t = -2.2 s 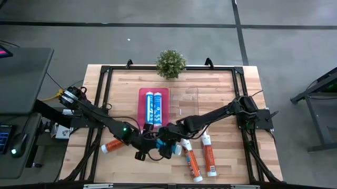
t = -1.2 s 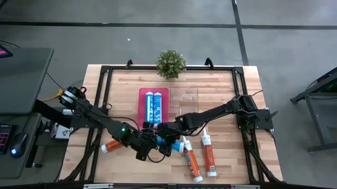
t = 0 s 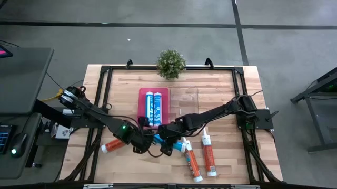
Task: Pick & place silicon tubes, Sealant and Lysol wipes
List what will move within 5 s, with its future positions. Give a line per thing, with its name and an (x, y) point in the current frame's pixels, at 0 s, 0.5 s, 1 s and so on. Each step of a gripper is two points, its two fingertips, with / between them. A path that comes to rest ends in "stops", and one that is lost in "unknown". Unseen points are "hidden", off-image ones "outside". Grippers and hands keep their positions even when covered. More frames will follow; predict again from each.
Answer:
blue silicone tube: (168, 142) (166, 139) (160, 134) (158, 128) (157, 121) (155, 116) (154, 116) (153, 115) (152, 115) (152, 115) (147, 108)
robot's left gripper: (150, 127)/(148, 139) (136, 112)/(137, 123) (126, 103)/(131, 114) (134, 107)/(139, 116) (137, 103)/(142, 110) (144, 100)/(147, 107) (147, 103)/(150, 110) (158, 105)/(160, 111) (159, 105)/(160, 109) (160, 104)/(162, 108) (154, 98)/(157, 102)
robot's right gripper: (163, 150)/(165, 144) (162, 143)/(166, 138) (153, 137)/(157, 132) (155, 128)/(158, 125) (150, 122)/(153, 119) (147, 119)/(150, 115) (146, 116)/(148, 112) (145, 118)/(148, 114) (145, 119)/(147, 115) (145, 120)/(147, 116) (147, 125)/(151, 119)

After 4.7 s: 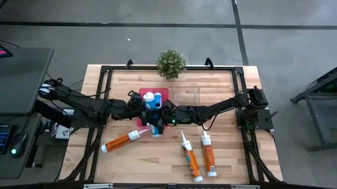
blue silicone tube: (152, 114) (144, 104) (143, 101) (145, 102) (146, 104) (146, 106) (145, 109) (146, 109) stops
robot's left gripper: (160, 104)/(162, 108) (149, 93)/(153, 97) (148, 92)/(152, 93) (149, 93)/(153, 95) (148, 95)/(153, 96) (147, 97)/(155, 97) (145, 97)/(154, 98) (153, 94)/(159, 96) (154, 97)/(154, 98) (146, 104)/(146, 104) (138, 110)/(138, 110)
robot's right gripper: (145, 121)/(147, 117) (147, 126)/(152, 119) (152, 122)/(156, 114) (159, 116)/(163, 107) (160, 117)/(163, 107) (160, 117)/(164, 108) (160, 118)/(164, 108) (161, 122)/(163, 112) (164, 130)/(165, 119) (181, 134)/(184, 123) (198, 140)/(206, 135)

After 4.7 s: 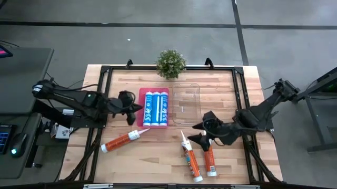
orange sealant tube: (209, 154) (209, 154) (209, 154) (209, 154) (209, 154) (209, 154) (210, 154) (212, 152) (211, 149) (211, 145) (202, 122)
robot's left gripper: (142, 107)/(142, 107) (136, 112)/(136, 112) stops
robot's right gripper: (188, 137)/(192, 128) (205, 142)/(216, 139) (205, 148)/(216, 145) (203, 148)/(215, 145) (201, 146)/(212, 143) (201, 147)/(212, 144) (203, 145)/(211, 144) (204, 146)/(210, 144) (205, 146)/(211, 144) (202, 139)/(207, 135) (191, 110)/(195, 106)

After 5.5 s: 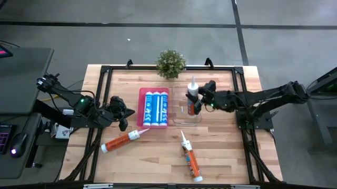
orange sealant tube: (193, 98) (190, 89) (189, 83) (189, 83) (189, 84) (187, 85) (184, 86) (182, 86) (183, 88) stops
robot's left gripper: (135, 112)/(135, 112) (133, 106)/(133, 106) (133, 102)/(133, 102) (133, 102)/(133, 102) (133, 103)/(133, 103) (134, 106)/(134, 106) (135, 107)/(135, 107) stops
robot's right gripper: (186, 94)/(190, 88) (186, 78)/(192, 74) (182, 78)/(188, 76) (182, 78)/(188, 75) (183, 79)/(190, 76) (179, 81)/(185, 78) (176, 81)/(182, 77) (176, 82)/(181, 78) (175, 84)/(183, 78) (177, 84)/(186, 78) (186, 82)/(195, 75)

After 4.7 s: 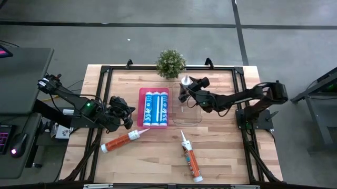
robot's left gripper: (135, 109)/(135, 109) (135, 109)/(135, 109) (135, 113)/(135, 113) (129, 133)/(129, 133) (120, 143)/(120, 143) (115, 141)/(115, 141) (114, 139)/(117, 146) (112, 138)/(117, 148) (113, 140)/(118, 149) (115, 143)/(118, 149) (114, 145)/(118, 151)
robot's right gripper: (180, 83)/(189, 77) (192, 80)/(202, 74) (200, 84)/(208, 77) (201, 97)/(208, 87) (205, 104)/(212, 93) (207, 108)/(213, 97) (208, 111)/(214, 100) (208, 112)/(214, 100) (207, 114)/(212, 103) stops

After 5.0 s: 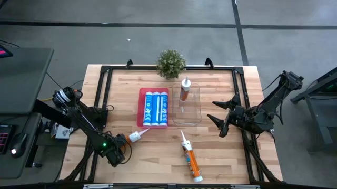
orange sealant tube: (124, 144) (126, 146) (140, 139) (154, 131) (162, 121) (171, 111) (180, 101) stops
robot's left gripper: (114, 145)/(118, 151) (118, 149)/(121, 155) (133, 146)/(134, 153) (155, 130)/(157, 138) (175, 106)/(177, 113) (181, 104)/(182, 112) (182, 107)/(182, 114) (182, 108)/(182, 115) (182, 108)/(182, 115) (182, 107)/(182, 114) (179, 97)/(183, 112)
robot's right gripper: (207, 115)/(212, 103) (207, 115)/(212, 103) (208, 115)/(211, 104) (207, 117)/(210, 106) (201, 110)/(202, 98) (192, 100)/(193, 87) (173, 99)/(174, 86) (170, 100)/(170, 86) (170, 99)/(170, 88) (170, 99)/(170, 91) (169, 100)/(169, 92)

